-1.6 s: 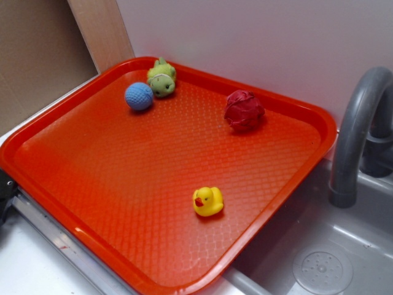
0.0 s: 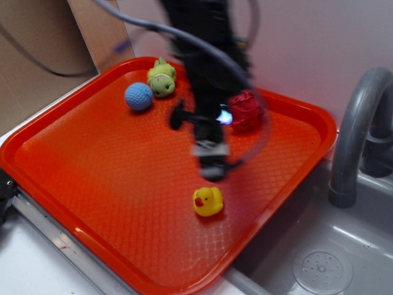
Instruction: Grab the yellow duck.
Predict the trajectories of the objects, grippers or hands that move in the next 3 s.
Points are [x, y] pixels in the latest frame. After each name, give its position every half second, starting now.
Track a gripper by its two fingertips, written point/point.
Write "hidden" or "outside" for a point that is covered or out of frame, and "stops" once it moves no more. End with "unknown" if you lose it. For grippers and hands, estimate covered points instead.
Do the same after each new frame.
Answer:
yellow rubber duck: [208, 202] [208, 202] [208, 202] [208, 202] [171, 162] [126, 112] [80, 62]
robot's right gripper: [198, 113]/[193, 152] [217, 163]/[199, 210] [160, 142]/[138, 186] [181, 153]/[163, 194] [189, 176]/[170, 215] [172, 166]/[161, 196] [76, 54]/[72, 78]

